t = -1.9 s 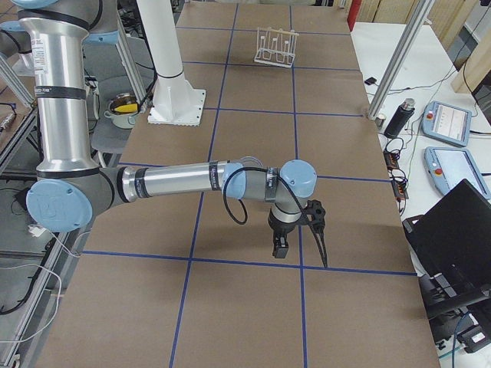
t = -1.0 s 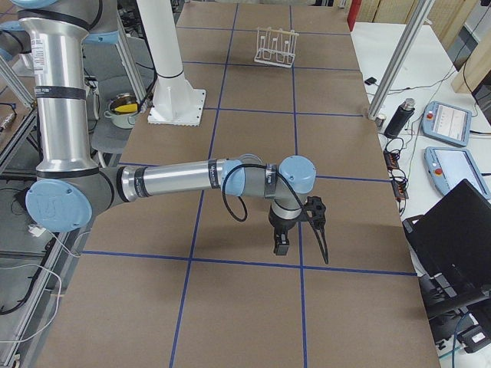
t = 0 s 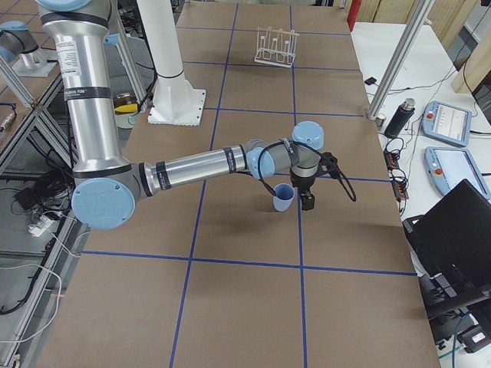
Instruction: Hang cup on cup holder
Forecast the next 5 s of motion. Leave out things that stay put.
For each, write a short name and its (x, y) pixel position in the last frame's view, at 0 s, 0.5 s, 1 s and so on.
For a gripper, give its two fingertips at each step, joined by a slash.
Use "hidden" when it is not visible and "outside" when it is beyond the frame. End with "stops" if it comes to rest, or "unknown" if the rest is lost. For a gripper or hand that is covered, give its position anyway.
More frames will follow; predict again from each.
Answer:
light blue cup: (283, 197) (282, 198) (282, 198) (283, 188) (286, 168) (289, 148) hidden hidden (265, 47) (261, 40) (255, 31)
robot's left gripper: outside outside outside outside outside outside outside/(286, 1) (288, 13)/(292, 12) (281, 21)/(289, 12) (274, 23)/(282, 10) (260, 24)/(270, 6)
robot's right gripper: (295, 187)/(304, 208) (289, 191)/(298, 211) (284, 192)/(292, 212) (283, 197)/(289, 211) (289, 195)/(289, 196) (297, 144)/(297, 145) (294, 102)/(294, 103) (278, 77)/(278, 78) (267, 59)/(267, 60) (260, 47)/(260, 48) (255, 40)/(255, 41)

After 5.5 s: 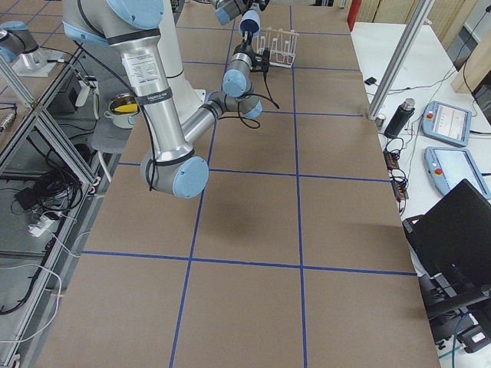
light blue cup: (250, 24) (250, 24) (250, 25) (249, 26) (248, 26) (248, 27) (248, 27) (251, 28) (258, 31) (265, 34) (270, 32)
robot's left gripper: (252, 25)/(262, 7) (247, 27)/(258, 9) (243, 30)/(254, 11) (243, 30)/(253, 12) (244, 29)/(253, 14) (245, 28)/(252, 15) (245, 28)/(252, 15) (245, 28)/(252, 15) (247, 26)/(254, 13) (259, 28)/(264, 17) (268, 33)/(271, 27)
robot's right gripper: (251, 34)/(251, 35) (251, 34)/(251, 35) (251, 35)/(251, 36) (249, 36)/(249, 37) (248, 37)/(248, 38) (248, 37)/(248, 38) (248, 34)/(247, 41) (246, 30)/(246, 49) (249, 43)/(249, 64) (269, 72)/(271, 93) (304, 111)/(310, 134)

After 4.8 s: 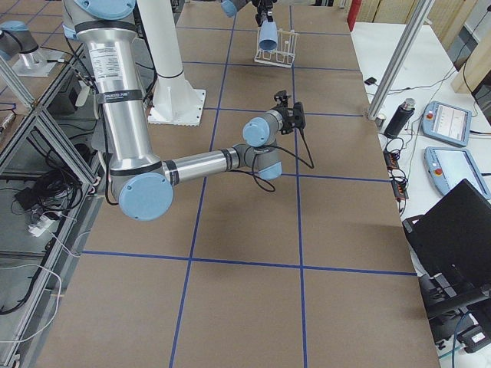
light blue cup: (269, 35) (271, 27) (274, 19) (283, 22) (293, 27) (294, 30) (293, 31) (292, 35) (289, 42) (285, 49) (284, 51)
robot's left gripper: (265, 32)/(269, 23) (268, 30)/(270, 27) (273, 11)/(273, 14) (281, 3)/(280, 10) (291, 16)/(291, 23) (294, 21)/(294, 28) (294, 21)/(293, 28) (291, 23)/(291, 30) (289, 26)/(288, 33) (288, 30)/(288, 38) (288, 28)/(287, 39)
robot's right gripper: (288, 96)/(292, 118) (320, 129)/(325, 152) (334, 164)/(344, 184) (319, 193)/(330, 211) (300, 199)/(308, 219) (292, 202)/(300, 222) (291, 201)/(299, 222) (291, 202)/(299, 222) (291, 202)/(299, 222) (291, 202)/(298, 222) (287, 202)/(294, 223)

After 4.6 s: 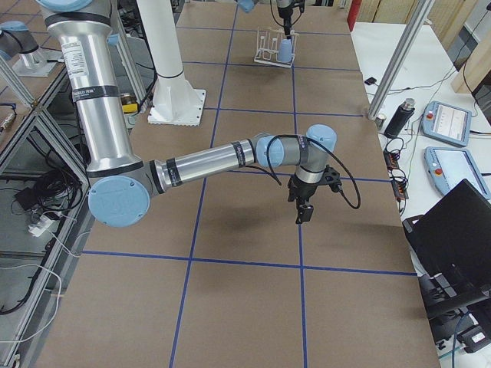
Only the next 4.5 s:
robot's left gripper: (288, 29)/(287, 39) (288, 27)/(287, 38) (290, 14)/(291, 23) outside/(288, 4) outside outside outside stops
robot's right gripper: (290, 202)/(298, 222) (285, 202)/(291, 223) (290, 201)/(297, 223) (291, 205)/(297, 228) (282, 219)/(285, 244) (273, 228)/(273, 255) stops

